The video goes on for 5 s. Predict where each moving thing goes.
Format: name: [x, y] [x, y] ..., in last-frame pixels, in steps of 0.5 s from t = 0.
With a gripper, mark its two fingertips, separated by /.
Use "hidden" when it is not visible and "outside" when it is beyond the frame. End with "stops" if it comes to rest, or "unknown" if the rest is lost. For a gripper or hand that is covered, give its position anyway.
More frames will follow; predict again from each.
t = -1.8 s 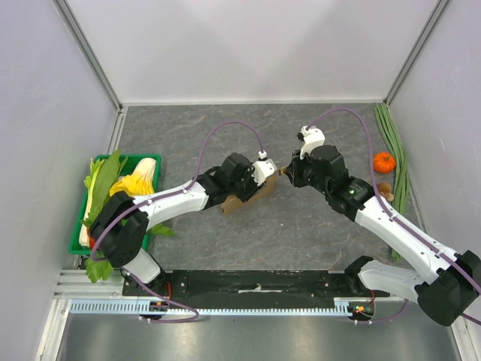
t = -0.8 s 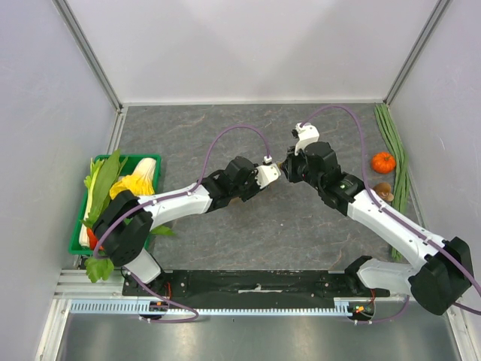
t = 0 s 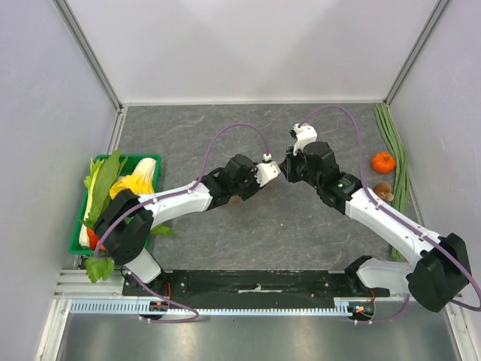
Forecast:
brown cardboard box: [251, 186] [250, 186] [249, 186] [248, 186] [245, 183] stops
yellow utility knife: [289, 166] [289, 168] [289, 170] [289, 172] [289, 171] [288, 166] [286, 164] [272, 148] [254, 151] [251, 158] [249, 164]
robot's left gripper: [251, 181]/[256, 188] [251, 180]/[255, 187] [249, 176]/[254, 182] [246, 171]/[260, 188] [240, 171]/[255, 186] [236, 168]/[251, 180] [235, 161]/[252, 174] [222, 116]/[243, 129] [231, 135]/[241, 153] [238, 157]/[239, 170] [237, 161]/[239, 171]
robot's right gripper: [281, 166]/[283, 166] [282, 169]/[284, 168] [287, 181]/[289, 180] [287, 178]/[289, 178] [286, 176]/[288, 176] [285, 172]/[288, 171] [285, 169]/[287, 169] [264, 151]/[266, 151] [247, 159]/[248, 157] [248, 170]/[248, 168] [250, 173]/[250, 171]

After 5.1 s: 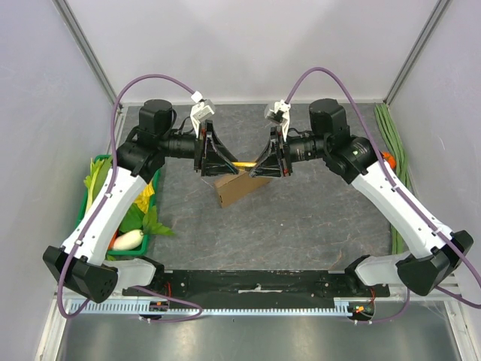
yellow utility knife: [249, 165] [251, 156] [252, 146] [252, 137] [250, 137] [250, 142] [266, 160] [274, 172] [267, 167] [258, 159] [263, 154]
robot's left gripper: [238, 162]/[239, 170] [238, 163]/[238, 163] [237, 149]/[237, 149] [238, 146]/[238, 146] [238, 147]/[238, 147] [235, 140]/[238, 153] [206, 135]/[221, 135] [205, 180]/[216, 177] [222, 190]/[229, 187] [231, 190]/[237, 188] [217, 180]/[224, 178]
robot's right gripper: [250, 173]/[250, 171] [248, 171]/[252, 154] [248, 144]/[252, 130] [244, 149]/[245, 137] [244, 144]/[245, 136] [244, 139]/[244, 139] [263, 160]/[263, 160] [272, 177]/[272, 176] [265, 167]/[265, 167] [251, 160]/[251, 160] [258, 156]/[258, 156]

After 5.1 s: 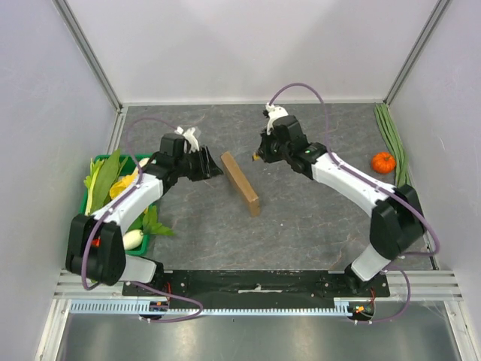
yellow utility knife: [263, 153] [253, 172] [259, 184] [269, 187] [276, 182] [279, 179] [285, 176] [291, 173] stops
robot's left gripper: [215, 174]/[223, 172] [224, 138]/[233, 140] [243, 147]/[251, 151] [239, 167]/[247, 171] [242, 159]/[252, 166] [252, 173]/[260, 184] [249, 183]/[256, 192] stops
robot's right gripper: [260, 152]/[260, 152] [254, 163]/[254, 163] [250, 192]/[250, 192] [266, 187]/[266, 187] [272, 180]/[272, 180] [274, 176]/[274, 176] [278, 174]/[278, 174] [290, 169]/[291, 169] [291, 173]/[291, 173] [289, 170]/[289, 170] [287, 166]/[287, 166]

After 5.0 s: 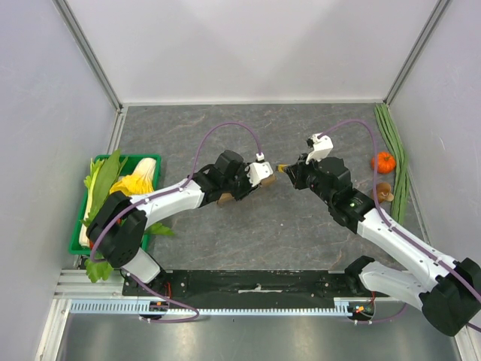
yellow utility knife: [292, 169] [290, 169] [290, 169] [290, 169] [290, 169] [290, 169] [289, 168] [289, 168] [290, 166] [294, 158] [298, 151]
robot's left gripper: [250, 184]/[253, 192] [249, 184]/[253, 192] [249, 184]/[253, 192] [249, 184]/[253, 192] [249, 184]/[253, 192] [249, 184]/[253, 192] [249, 184]/[253, 191] [248, 182]/[252, 189] [250, 181]/[253, 188] [250, 181]/[254, 187] [247, 174]/[258, 191]
robot's right gripper: [287, 167]/[288, 167] [286, 166]/[286, 166] [285, 167]/[286, 167] [285, 167]/[286, 167] [285, 167]/[285, 167] [285, 167]/[285, 167] [284, 167]/[284, 167] [282, 167]/[282, 167] [283, 168]/[284, 168] [285, 168]/[285, 168] [295, 152]/[296, 152]

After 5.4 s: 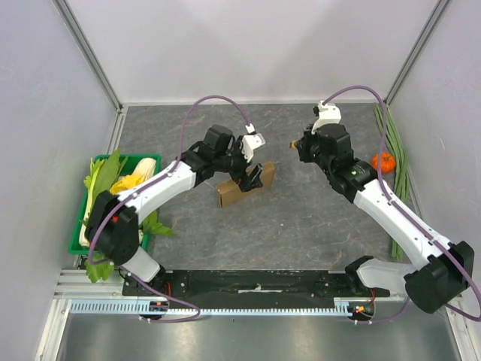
yellow utility knife: [301, 145] [321, 135] [324, 145] hidden hidden hidden hidden [322, 153] stops
robot's left gripper: [252, 165]/[262, 184] [234, 146]/[251, 166] [232, 154]/[251, 166] [232, 155]/[250, 168] [243, 177]/[253, 184] [239, 206]/[244, 207] [228, 192]/[233, 192] [239, 191]/[242, 191] [224, 193]/[228, 191] [211, 187]/[218, 184] [216, 190]/[219, 189]
robot's right gripper: [300, 143]/[300, 143] [318, 133]/[319, 133] [320, 142]/[321, 145] [328, 142]/[340, 157] [319, 145]/[334, 153] [265, 146]/[269, 146] [263, 169]/[266, 169] [249, 182]/[251, 181] [242, 183]/[245, 182] [245, 186]/[260, 183] [249, 190]/[262, 187]

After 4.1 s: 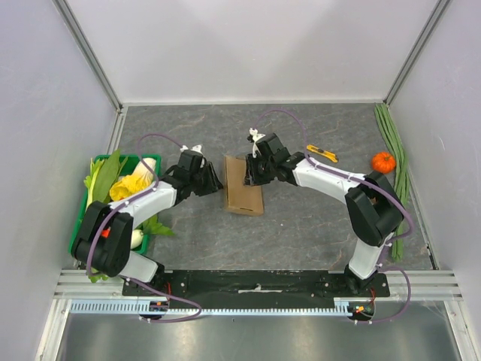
robot's left gripper: [216, 188]/[222, 187] [215, 188]/[220, 186] [216, 191]/[219, 190] [216, 192]/[216, 191] [209, 197]/[210, 197] [210, 197]/[216, 195] [220, 196]/[220, 196] [220, 182]/[220, 182] [222, 179]/[222, 179] [225, 172]/[225, 172] [226, 168]/[226, 168]
robot's right gripper: [245, 184]/[249, 183] [246, 187]/[261, 183] [250, 191]/[262, 188] [250, 192]/[261, 189] [251, 191]/[261, 189] [251, 191]/[261, 188] [252, 190]/[262, 188] [256, 177]/[273, 173] [241, 167]/[259, 163] [247, 176]/[260, 174] [260, 171]/[280, 168]

